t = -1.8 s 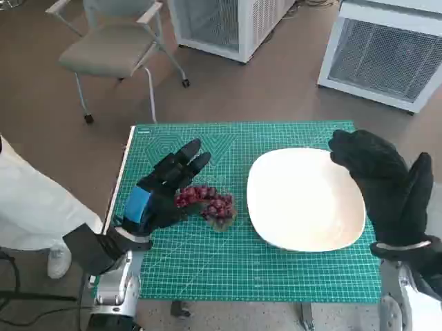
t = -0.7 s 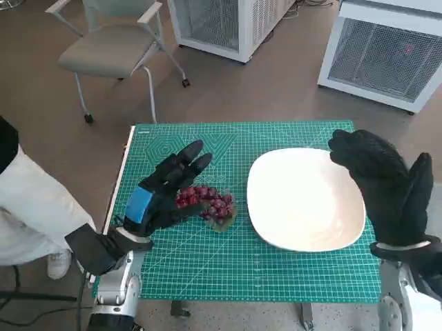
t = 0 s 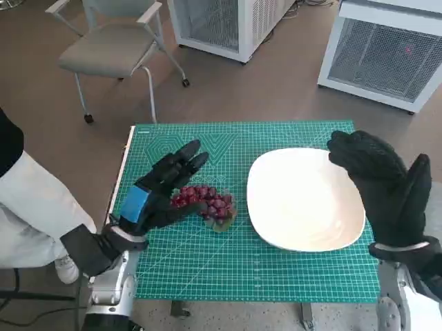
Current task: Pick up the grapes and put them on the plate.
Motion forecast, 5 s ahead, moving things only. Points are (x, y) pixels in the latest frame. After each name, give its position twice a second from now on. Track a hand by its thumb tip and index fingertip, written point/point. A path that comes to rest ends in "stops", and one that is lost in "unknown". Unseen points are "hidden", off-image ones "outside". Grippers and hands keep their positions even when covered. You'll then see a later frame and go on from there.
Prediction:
left black-gloved robot hand: (204, 205)/(207, 155) (204, 215)/(207, 151) (203, 219)/(213, 163) (205, 223)/(219, 172) (209, 223)/(221, 173) (209, 220)/(222, 178) (208, 218)/(224, 181) (208, 216)/(225, 183) (207, 214)/(224, 187) (207, 212)/(222, 190) (206, 211)/(221, 192)

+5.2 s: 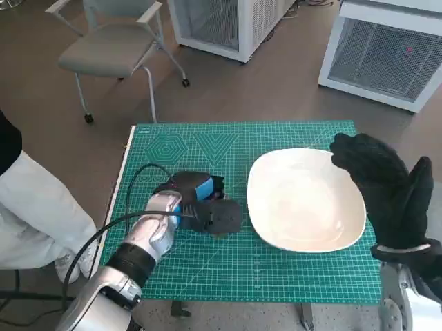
bunch of red grapes: (203, 207) (211, 195) (221, 170) (227, 159) (240, 154) (294, 154) (318, 158) (308, 168) (293, 194) (287, 201) (286, 200)
left black-gloved robot hand: (206, 211)/(220, 192) (211, 199)/(225, 181) (216, 174)/(233, 152) (220, 164)/(240, 139) (234, 159)/(256, 134) (293, 159)/(315, 137) (319, 163)/(340, 142) (313, 170)/(332, 151) (314, 172)/(343, 137) (305, 172)/(340, 122) (274, 173)/(297, 115)
right black-gloved robot hand: (425, 159)/(339, 137) (427, 157)/(340, 134) (427, 157)/(340, 134) (425, 158)/(338, 135) (428, 158)/(340, 134) (437, 163)/(348, 136) (441, 169)/(356, 138) (441, 170)/(358, 138) (441, 170)/(357, 137) (441, 170)/(355, 139) (441, 170)/(353, 140)

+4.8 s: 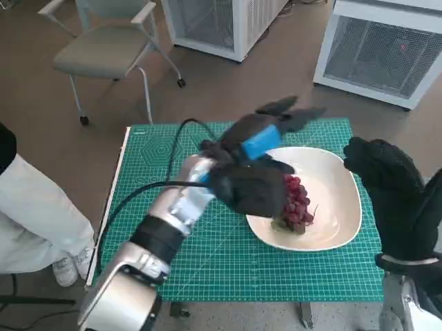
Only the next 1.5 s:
left black-gloved robot hand: (292, 170)/(324, 110) (246, 178)/(257, 121) (210, 186)/(204, 133) (209, 197)/(210, 145)
right black-gloved robot hand: (441, 170)/(354, 140) (440, 170)/(352, 140) (437, 168)/(349, 140) (432, 163)/(344, 137)

